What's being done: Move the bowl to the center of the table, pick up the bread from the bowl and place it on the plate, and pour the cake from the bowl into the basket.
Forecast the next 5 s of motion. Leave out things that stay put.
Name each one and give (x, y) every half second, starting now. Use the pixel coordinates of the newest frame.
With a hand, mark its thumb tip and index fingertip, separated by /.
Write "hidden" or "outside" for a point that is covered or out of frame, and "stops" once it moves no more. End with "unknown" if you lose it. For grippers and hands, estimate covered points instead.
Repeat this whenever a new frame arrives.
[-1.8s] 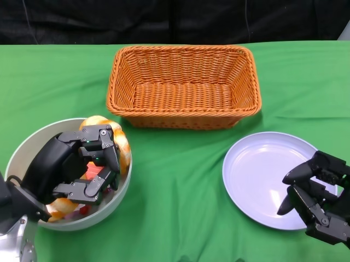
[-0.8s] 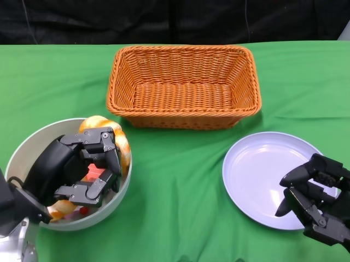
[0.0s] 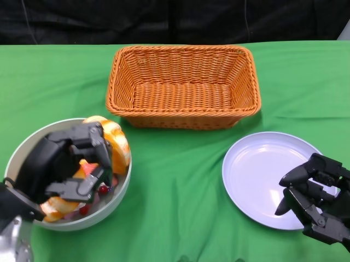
grey bowl: (69, 174) (69, 174) (69, 174) (69, 174) (69, 174) (81, 174) (111, 182) (141, 187) (167, 190) (174, 193) (173, 194)
golden ring bread: (105, 145) (105, 145) (105, 145) (105, 145) (105, 145) (118, 144) (139, 146) (164, 148) (186, 151) (193, 153) (193, 154)
striped ring bread: (59, 187) (59, 187) (59, 187) (59, 187) (59, 187) (69, 186) (99, 198) (128, 204) (153, 208) (161, 212) (161, 213)
yellow cake slice: (87, 161) (87, 161) (87, 161) (87, 161) (87, 161) (96, 160) (116, 167) (138, 171) (160, 174) (168, 177) (169, 177)
salmon-pink cake slice: (100, 177) (100, 177) (100, 177) (100, 177) (100, 177) (109, 177) (134, 181) (156, 184) (178, 187) (187, 189) (189, 189)
purple-pink cake slice: (80, 202) (80, 202) (80, 202) (80, 202) (80, 202) (91, 202) (121, 205) hidden hidden (181, 215) (182, 215)
left robot hand: (105, 168)/(110, 176) (58, 119)/(61, 116) (38, 107)/(26, 63) (33, 120)/(12, 86) (42, 131)/(31, 113) (57, 126)/(50, 114) (71, 137)/(73, 133) (86, 142)/(96, 143) (105, 145)/(118, 147) (118, 152)/(125, 146) (111, 159)/(110, 134)
right robot hand: (285, 189)/(279, 184) (284, 188)/(278, 183) (284, 186)/(277, 181) (284, 186)/(276, 181) stops

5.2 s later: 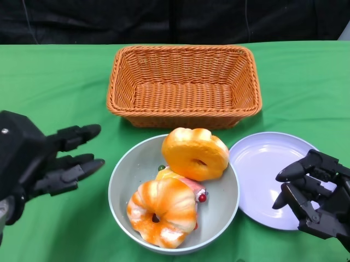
left robot hand: (104, 162)/(101, 128) (90, 136)/(88, 106) (83, 136)/(88, 117) (77, 135)/(88, 128) (75, 135)/(89, 133) (76, 136)/(90, 134) (78, 136)/(91, 134) stops
right robot hand: (283, 185)/(276, 179) (287, 186)/(276, 172) (262, 177)/(252, 144) (237, 168)/(229, 116) (219, 163)/(213, 105) (206, 161)/(201, 107) (195, 168)/(190, 118) (192, 167)/(186, 122) (189, 163)/(184, 119) (185, 162)/(178, 125) (185, 157)/(174, 127)

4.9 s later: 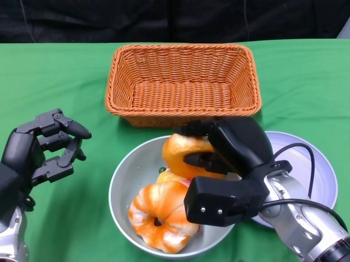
grey bowl: (174, 196) (175, 195) (176, 193) (177, 192) (182, 190) (195, 192) (183, 190) (178, 188) stops
golden ring bread: (196, 157) (198, 145) (201, 134) (223, 142) (254, 166) (266, 181) (270, 167) (272, 155) (293, 158) (295, 165) (296, 177)
striped ring bread: (164, 217) (165, 214) (166, 212) (167, 211) (170, 209) (179, 208) (170, 208) (167, 207) stops
yellow cake slice: (171, 179) (172, 177) (172, 175) (173, 174) (179, 172) (189, 170) (181, 172) (178, 172) stops
salmon-pink cake slice: (189, 190) (190, 188) (191, 187) (191, 186) (195, 185) (202, 186) (196, 185) stops
right robot hand: (184, 159)/(173, 129) (188, 148)/(179, 117) (192, 137)/(184, 105) (217, 144)/(212, 112) (251, 167)/(250, 134) (264, 181)/(264, 148) (269, 170)/(273, 137) (274, 158)/(281, 124) (297, 155)/(306, 124) (298, 160)/(306, 131) (296, 169)/(301, 143)

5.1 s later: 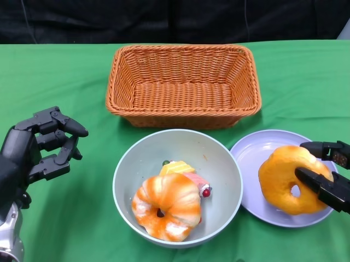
golden ring bread: (296, 180) (297, 190) (298, 190) (295, 179) (300, 182) stops
left robot hand: (75, 136)/(88, 134) (75, 136)/(88, 134) (76, 137)/(89, 135) (77, 137)/(90, 135) (77, 137)/(90, 135) (79, 138)/(91, 135) (81, 137)/(93, 135) (86, 137)/(97, 135) (88, 138)/(100, 136) stops
right robot hand: (295, 171)/(300, 145) (293, 183)/(294, 155) (298, 188)/(300, 152) (298, 201)/(304, 143) (274, 188)/(294, 116) (236, 187)/(221, 118) (207, 182)/(184, 126) (189, 184)/(163, 141) (185, 188)/(159, 151) (180, 195)/(155, 161) (173, 204)/(150, 167)

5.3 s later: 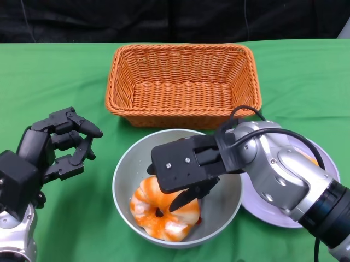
grey bowl: (178, 188) (178, 188) (179, 187) (180, 186) (181, 182) stops
striped ring bread: (165, 207) (166, 206) (166, 205) (168, 202) (173, 191) (174, 173) (178, 152) (207, 132) (214, 131) (199, 134) (184, 135)
salmon-pink cake slice: hidden hidden hidden hidden hidden (200, 176) (204, 171) (224, 161) (228, 163) (215, 166) (205, 167)
right robot hand: (170, 210)/(148, 171) (170, 210)/(149, 171) (170, 211)/(151, 171) (168, 209)/(154, 168) (175, 198)/(164, 157) (179, 180)/(171, 139) (184, 161)/(180, 118) (211, 141)/(213, 100) (219, 141)/(222, 99) (204, 143)/(207, 102) (189, 144)/(191, 103)

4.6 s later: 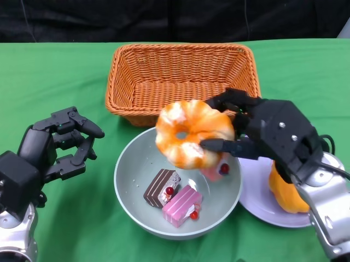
striped ring bread: (195, 134) (181, 135) (180, 136) (179, 139) (177, 141) (184, 126) (214, 111) (249, 117) (284, 129) (285, 152) (279, 172)
yellow cake slice: hidden hidden (180, 144) (187, 161) (194, 179) stops
salmon-pink cake slice: (212, 167) (203, 168) (197, 161) (201, 176) (205, 192) stops
right robot hand: (200, 144)/(203, 103) (186, 144)/(188, 103) (185, 145)/(186, 103) (184, 147)/(181, 105) (183, 148)/(176, 106) (189, 133)/(188, 91) (220, 118)/(226, 78) (253, 126)/(265, 88) (286, 138)/(302, 103) (285, 159)/(298, 125) (278, 177)/(288, 145)

